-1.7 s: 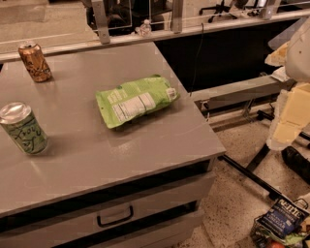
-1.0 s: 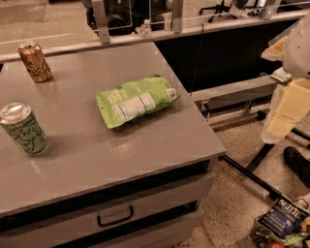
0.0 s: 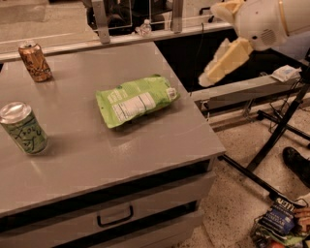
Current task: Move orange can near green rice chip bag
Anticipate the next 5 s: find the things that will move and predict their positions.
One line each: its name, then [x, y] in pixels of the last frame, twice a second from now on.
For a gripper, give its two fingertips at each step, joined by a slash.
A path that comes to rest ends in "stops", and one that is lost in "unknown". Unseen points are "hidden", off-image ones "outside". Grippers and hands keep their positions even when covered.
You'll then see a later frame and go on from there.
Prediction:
robot gripper: [203, 82]/[213, 9] [160, 71]/[169, 2] [138, 67]/[153, 3] [127, 67]/[149, 6] [115, 66]/[145, 10] [100, 62]/[132, 14] [84, 58]/[118, 18] [72, 57]/[104, 23] [60, 60]/[92, 29] [48, 62]/[81, 32] [33, 63]/[68, 32]

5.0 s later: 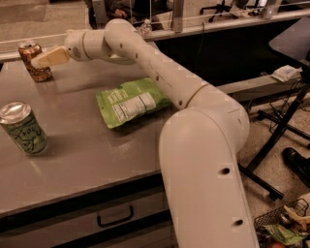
orange can: [35, 62] [35, 62] [35, 62] [38, 61] [44, 57] [51, 54] [65, 49] [80, 46] [91, 44] [99, 50] [104, 59]
robot gripper: [33, 63]/[68, 32] [26, 64]/[57, 36] [19, 64]/[46, 40] [17, 62]/[40, 42] [26, 57]/[45, 40] [34, 52]/[49, 39] [49, 47]/[62, 36] [64, 43]/[78, 32] [75, 42]/[89, 31] [84, 48]/[98, 37] [89, 56]/[103, 45]

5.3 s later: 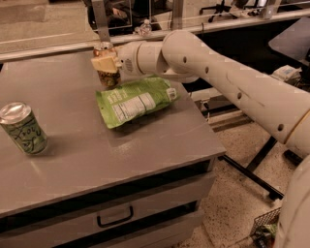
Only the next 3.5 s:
orange can: [107, 64] [108, 70] [108, 73] stops
robot gripper: [92, 62]/[106, 50] [93, 68]/[107, 57] [93, 71]/[107, 60] [87, 77]/[114, 55] [91, 77]/[129, 50] [100, 75]/[148, 43] [109, 72]/[167, 37] [137, 67]/[205, 39]

